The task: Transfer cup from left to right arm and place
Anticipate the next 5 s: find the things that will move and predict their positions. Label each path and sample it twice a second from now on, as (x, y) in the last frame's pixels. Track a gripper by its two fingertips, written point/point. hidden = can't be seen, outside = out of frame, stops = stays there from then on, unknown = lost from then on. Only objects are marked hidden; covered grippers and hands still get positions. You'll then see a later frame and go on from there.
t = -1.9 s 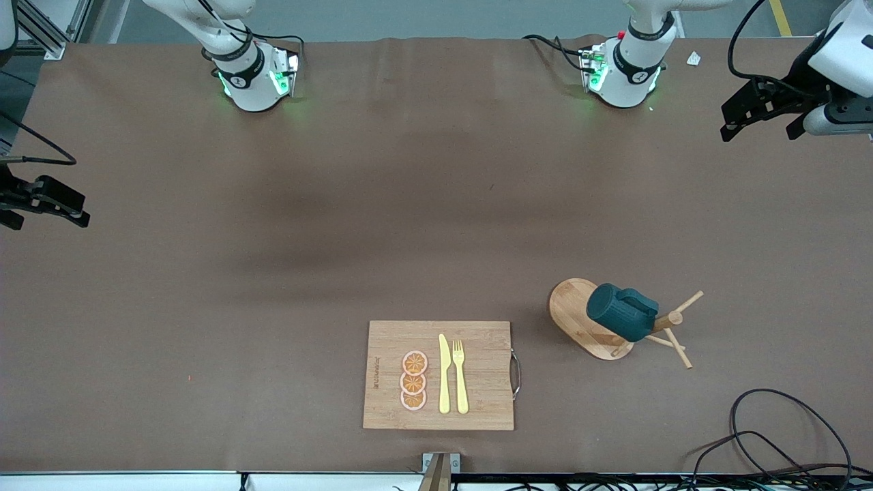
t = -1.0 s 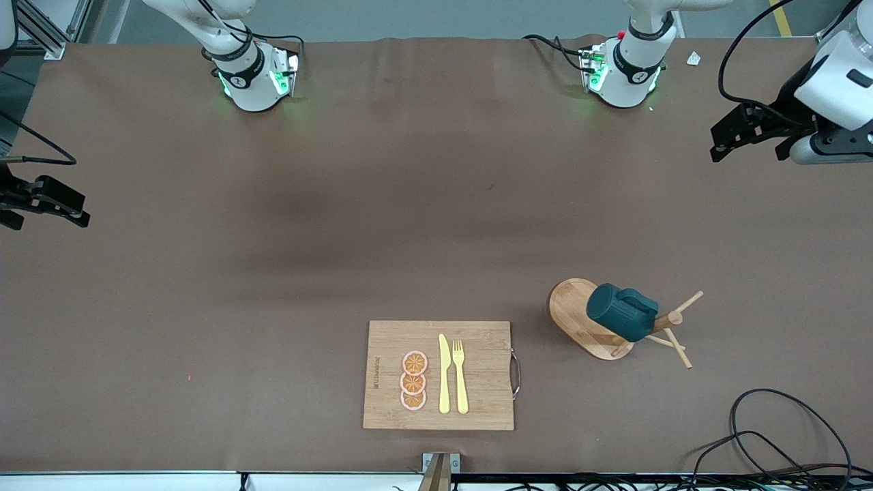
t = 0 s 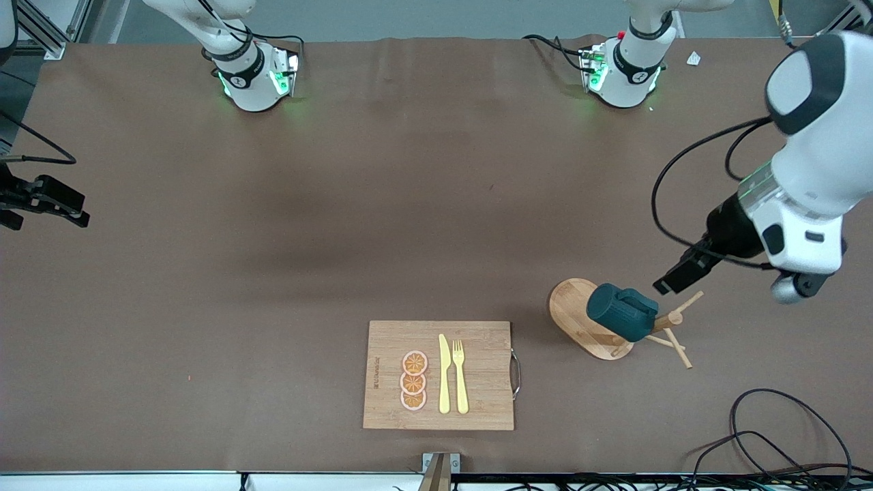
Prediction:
dark teal cup: (622, 312) (622, 312) (622, 312) (622, 312) (622, 312) (621, 312) (619, 312) (576, 293) (509, 262) (434, 254) (407, 256)
robot's left gripper: (659, 289)/(688, 259) (644, 323)/(658, 283) (642, 332)/(653, 291) (628, 333)/(639, 292) (622, 333)/(632, 293) (619, 331)/(628, 296) (618, 331)/(626, 297) (593, 316)/(604, 282) (503, 272)/(526, 245) (411, 256)/(440, 239) (386, 254)/(419, 248)

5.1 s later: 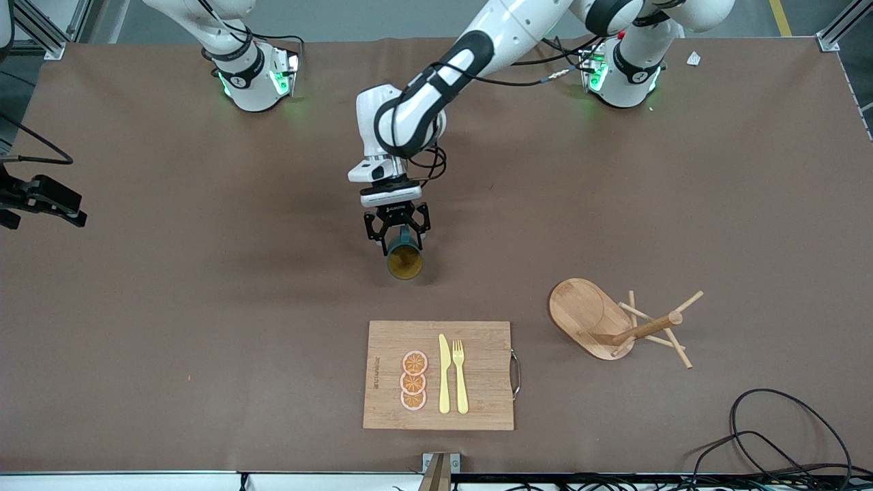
dark teal cup: (404, 256) (401, 238) (402, 232) stops
robot's left gripper: (387, 254)/(418, 249) (386, 239)/(416, 234) (389, 229)/(423, 220) (403, 203)/(434, 187) (397, 181)/(431, 163) (413, 181)/(452, 158) (474, 231)/(515, 201) (548, 293)/(586, 257) (610, 322)/(643, 284) (631, 334)/(663, 298) (675, 323)/(716, 291)
robot's right gripper: (19, 223)/(81, 221) (19, 223)/(81, 221) (19, 223)/(81, 221) (21, 224)/(82, 222) (36, 229)/(94, 227) (81, 241)/(132, 237) (176, 247)/(221, 245) (281, 237)/(321, 247) (367, 227)/(399, 246) (395, 236)/(420, 256) (401, 236)/(424, 256)

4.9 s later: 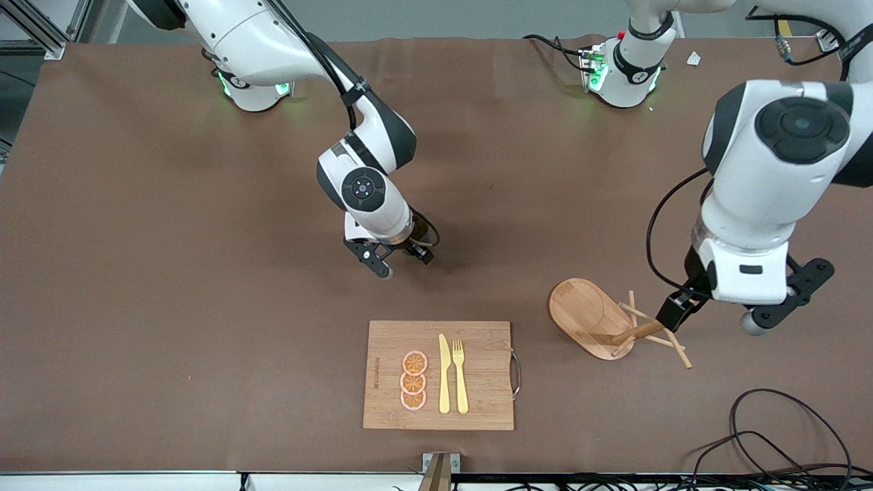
dark teal cup: (406, 233) (413, 234) (414, 236) (399, 241) (336, 263) (268, 288) (199, 313) (192, 315) stops
robot's left gripper: (670, 328)/(708, 295) (691, 297)/(738, 267) (741, 244)/(803, 224) (731, 197)/(795, 191) (721, 175)/(781, 175) (722, 161)/(782, 161) (735, 163)/(796, 164) (736, 164)/(798, 164) (737, 163)/(798, 164) (733, 158)/(794, 158) (733, 151)/(794, 152)
robot's right gripper: (400, 236)/(423, 256) (412, 226)/(435, 247) (421, 227)/(433, 239) (414, 239)/(415, 240) (290, 285)/(292, 285) (195, 308)/(197, 308) (179, 315)/(200, 314) (128, 322)/(172, 319) (55, 257)/(109, 255) (44, 231)/(100, 230) (41, 242)/(97, 241)

